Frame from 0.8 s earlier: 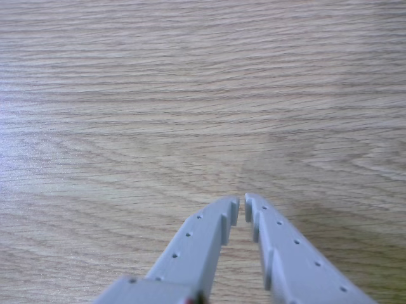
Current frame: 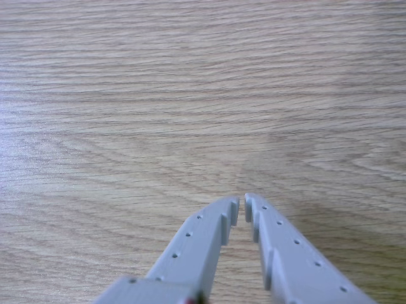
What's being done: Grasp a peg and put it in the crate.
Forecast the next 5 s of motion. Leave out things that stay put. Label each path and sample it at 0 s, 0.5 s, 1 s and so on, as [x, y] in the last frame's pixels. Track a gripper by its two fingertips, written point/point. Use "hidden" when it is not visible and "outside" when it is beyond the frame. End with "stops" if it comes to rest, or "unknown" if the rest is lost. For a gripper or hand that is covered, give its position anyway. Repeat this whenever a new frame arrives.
blue clothes peg: hidden hidden hidden hidden hidden hidden [232, 88] [240, 142] [211, 173] [218, 201] [233, 213]
grey robot gripper: [236, 198]/[248, 196] [236, 198]/[248, 196] [236, 198]/[248, 196] [235, 198]/[248, 195] [235, 198]/[247, 195] [235, 199]/[248, 197] [235, 201]/[248, 198] [186, 197]/[248, 197] [170, 196]/[248, 197] [196, 197]/[249, 197] [216, 197]/[250, 197]

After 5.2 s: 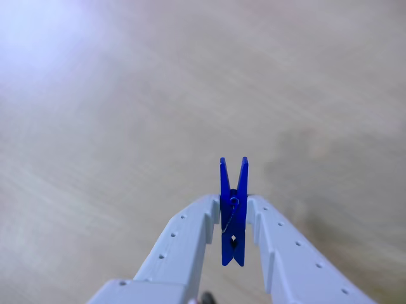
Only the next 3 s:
blue clothes peg: [233, 213] [233, 210] [232, 210] [232, 211] [231, 212] [226, 272] [246, 268]
grey robot gripper: [216, 197]/[250, 197] [216, 195]/[249, 195] [216, 195]/[248, 195] [215, 195]/[248, 195] [215, 196]/[248, 195] [184, 194]/[248, 195] [221, 197]/[248, 196]

